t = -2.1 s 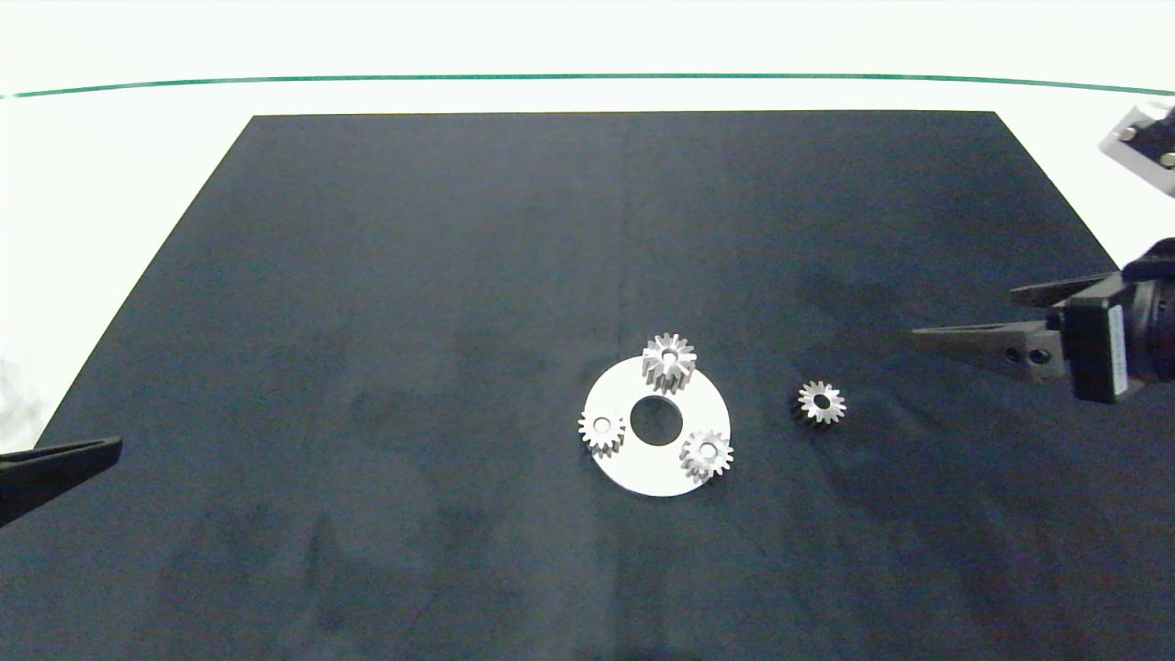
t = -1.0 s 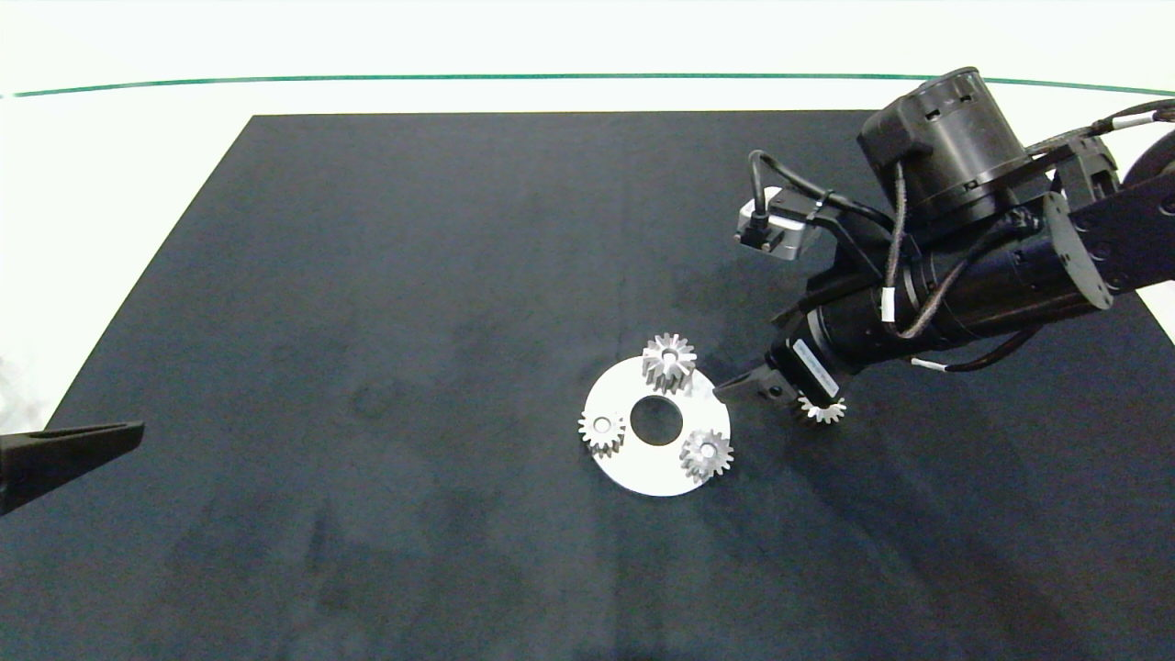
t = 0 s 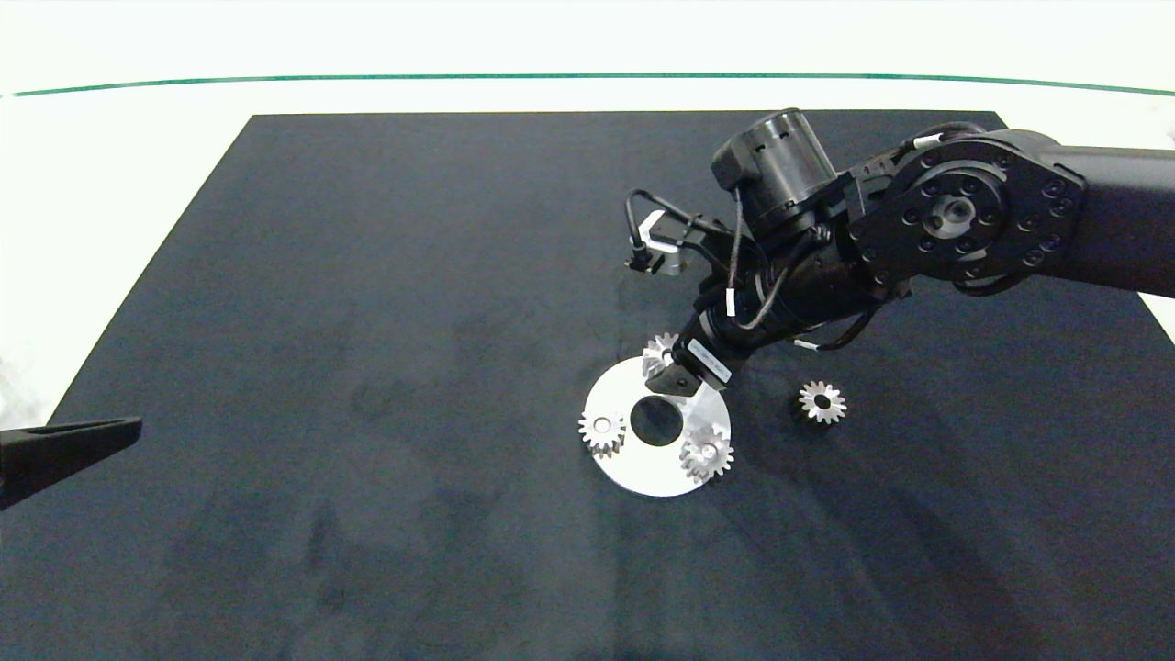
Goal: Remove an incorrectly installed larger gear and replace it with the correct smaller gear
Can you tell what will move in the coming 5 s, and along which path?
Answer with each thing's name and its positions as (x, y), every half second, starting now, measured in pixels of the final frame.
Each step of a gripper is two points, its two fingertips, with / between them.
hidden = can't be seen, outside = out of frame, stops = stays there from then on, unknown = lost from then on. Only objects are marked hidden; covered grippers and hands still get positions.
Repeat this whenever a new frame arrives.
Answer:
larger silver gear: (668, 362) (668, 362) (668, 362) (668, 362) (668, 362) (668, 362) (660, 364) (661, 352) (742, 324) (808, 301) hidden
robot's right gripper: (647, 374)/(696, 304) (638, 382)/(684, 314) (641, 380)/(679, 323) (641, 378)/(672, 331) (645, 373)/(668, 338) (648, 371)/(664, 347) (637, 374)/(652, 351) (637, 356)/(654, 333) (718, 307)/(739, 288) (804, 301)/(827, 288) (816, 311)/(839, 300)

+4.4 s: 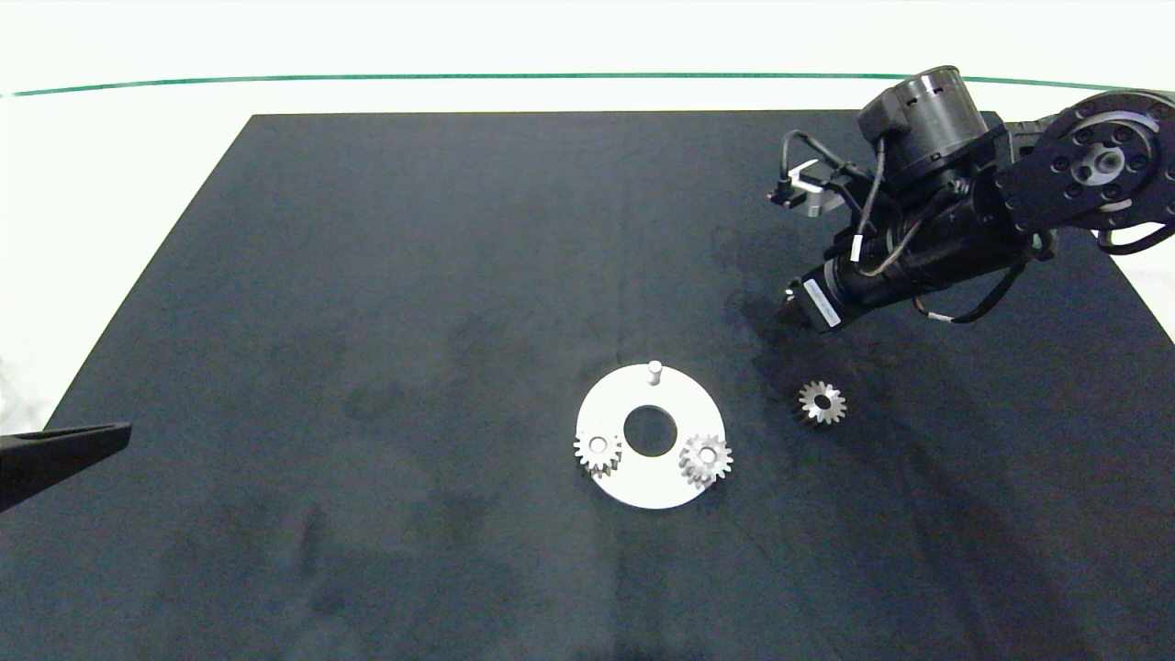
larger silver gear: (808, 301) hidden hidden hidden hidden (839, 323) stops
robot's right gripper: (794, 301)/(817, 287) (815, 307)/(838, 296) (792, 330)/(866, 297) (801, 340)/(877, 303) (803, 390)/(878, 335) (787, 415)/(859, 358) (770, 421)/(840, 367) (778, 426)/(844, 375) (787, 417)/(843, 377) (791, 410)/(836, 379) (795, 411)/(829, 386)

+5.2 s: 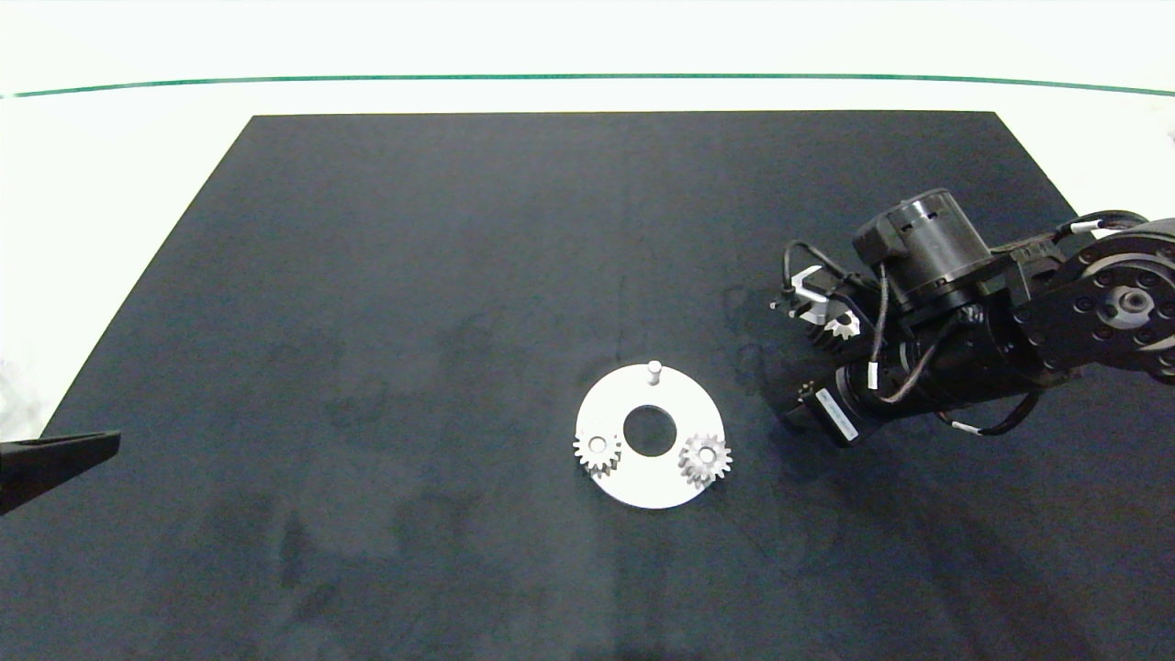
smaller silver gear: (819, 404) (819, 404) (826, 409) (819, 377) (773, 329) (735, 338) (697, 347) (660, 357) (654, 364) hidden hidden
robot's right gripper: (795, 407)/(825, 386) (801, 406)/(820, 392) (810, 410)/(826, 398) (801, 378)/(818, 366) (758, 328)/(775, 316) (695, 334)/(711, 321) (659, 352)/(675, 339) (645, 356)/(661, 343) (642, 361)/(658, 348) (631, 358)/(647, 345) (601, 383)/(671, 327)

